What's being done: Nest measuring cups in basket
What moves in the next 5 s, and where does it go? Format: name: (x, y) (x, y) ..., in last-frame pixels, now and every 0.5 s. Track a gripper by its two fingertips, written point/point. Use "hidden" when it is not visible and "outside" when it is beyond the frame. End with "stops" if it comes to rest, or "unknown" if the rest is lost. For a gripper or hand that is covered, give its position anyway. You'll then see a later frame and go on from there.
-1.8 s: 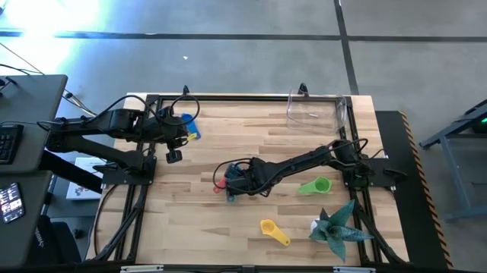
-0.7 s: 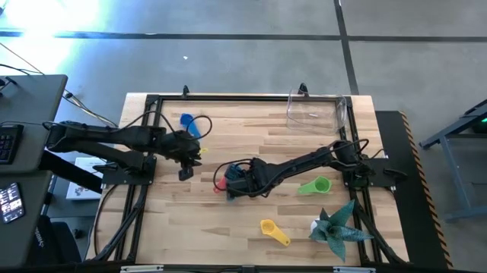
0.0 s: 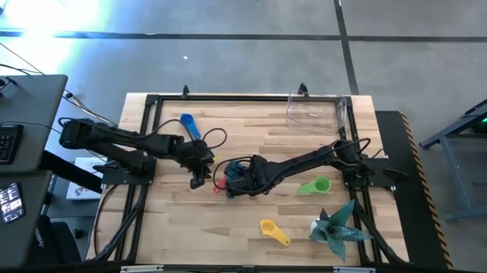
robot's left gripper: (211, 173)/(211, 177) (211, 178)/(211, 182) (213, 181)/(214, 185) (218, 185)/(218, 189) (223, 187)/(222, 192) (218, 189)/(218, 193) (208, 173)/(208, 178) (192, 163)/(190, 168) (186, 163)/(185, 168) stops
robot's right gripper: (243, 174)/(243, 174) (243, 175)/(243, 175) (243, 175)/(243, 175) (242, 174)/(242, 174) (242, 174)/(242, 174) (244, 174)/(244, 174) (242, 178)/(242, 178) (232, 179)/(232, 179) (237, 178)/(237, 178) (242, 177)/(242, 177) (243, 177)/(243, 177)

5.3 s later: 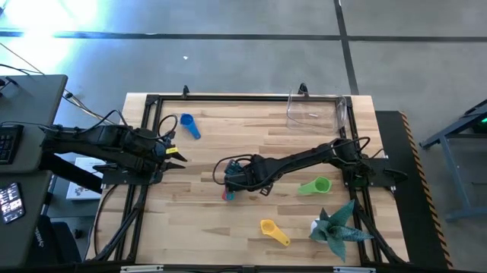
robot's left gripper: (187, 161)/(185, 167) (187, 161)/(185, 167) (187, 161)/(185, 167) (187, 162)/(185, 168) (187, 162)/(186, 167) (187, 162)/(186, 167) (199, 165)/(198, 170) (209, 172)/(209, 177) (214, 180)/(213, 184) (218, 181)/(218, 186) (220, 183)/(220, 188)
robot's right gripper: (243, 177)/(243, 177) (244, 177)/(244, 177) (240, 179)/(244, 181) (240, 195)/(244, 197) (240, 190)/(244, 192) (234, 187)/(238, 188) stops

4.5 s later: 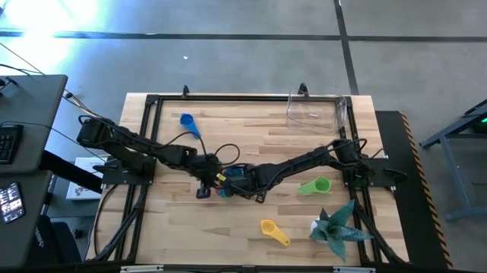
robot's left gripper: (218, 181)/(218, 186) (220, 183)/(220, 188) (222, 183)/(221, 188) (221, 185)/(220, 190) (221, 185)/(220, 190) (218, 184)/(217, 189) (208, 175)/(207, 180) (200, 157)/(199, 162) (197, 139)/(199, 144) (196, 130)/(198, 134) (194, 125)/(197, 129)
robot's right gripper: (234, 188)/(237, 190) (232, 189)/(236, 190) (232, 188)/(236, 189) (236, 187)/(240, 189) (229, 190)/(233, 191) (230, 195)/(233, 196) (233, 198)/(237, 199) (252, 184)/(256, 184) (279, 161)/(284, 160) (301, 155)/(305, 152) (311, 168)/(316, 167)

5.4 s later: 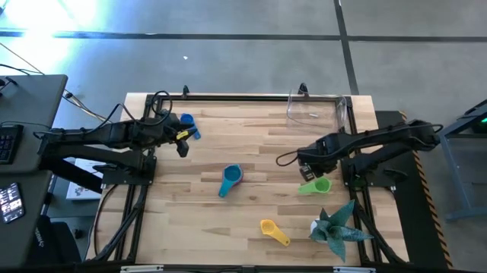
green measuring cup: (317, 186) (317, 186) (315, 185) (307, 181) (300, 177) (278, 148) (257, 125) (238, 129) (231, 150) (229, 170) (229, 175)
robot's left gripper: (194, 125)/(197, 129) (194, 125)/(197, 129) (194, 125)/(197, 129) (194, 125)/(197, 129) (194, 125)/(197, 129) (195, 127)/(197, 131) (196, 129)/(199, 132) (198, 136)/(200, 138) (195, 132)/(197, 133) stops
robot's right gripper: (319, 174)/(323, 172) (325, 178)/(328, 175) (324, 180)/(327, 178) (323, 181)/(323, 180) (310, 175)/(310, 175) (286, 143)/(286, 143) (270, 122)/(270, 122) (248, 124)/(248, 124) (238, 140)/(238, 140) (232, 161)/(232, 161) (231, 164)/(231, 164)

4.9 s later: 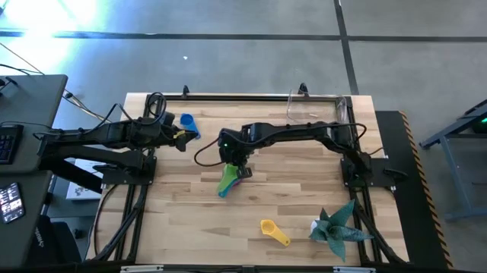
robot's left gripper: (195, 132)/(197, 133) (195, 132)/(197, 133) (195, 134)/(198, 135) (195, 134)/(198, 135) (184, 122)/(188, 122) (179, 118)/(184, 118) (177, 117)/(181, 118) (178, 119)/(182, 120) (178, 119)/(183, 119) (180, 119)/(181, 119) (185, 122)/(185, 122)
robot's right gripper: (232, 163)/(232, 163) (233, 165)/(233, 165) (234, 166)/(233, 164) (238, 163)/(237, 160) (238, 152)/(238, 148) (229, 144)/(229, 140) stops

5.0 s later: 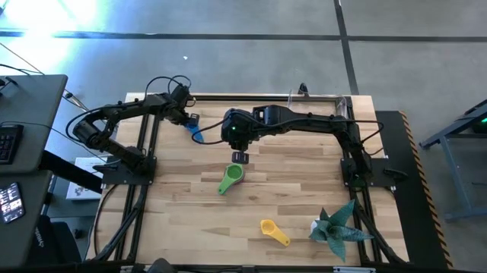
blue measuring cup: (193, 128) (202, 134) (210, 146) (218, 157) (224, 163) (224, 173) (226, 176) (231, 175) stops
robot's left gripper: (185, 122)/(185, 122) (197, 125)/(197, 125) (210, 136)/(210, 136) (217, 144)/(217, 144) (226, 151)/(226, 151) (227, 161)/(227, 161) (228, 164)/(228, 164) (232, 163)/(232, 163) (233, 164)/(233, 164) (232, 162)/(233, 164) (226, 158)/(227, 160)
robot's right gripper: (230, 145)/(230, 141) (229, 138)/(230, 134) (233, 115)/(236, 112) (234, 115)/(237, 113) (238, 115)/(241, 113) (242, 116)/(245, 113) (242, 116)/(245, 113) (243, 116)/(246, 114) (244, 116)/(247, 114) (244, 117)/(248, 115) (253, 136)/(256, 134)

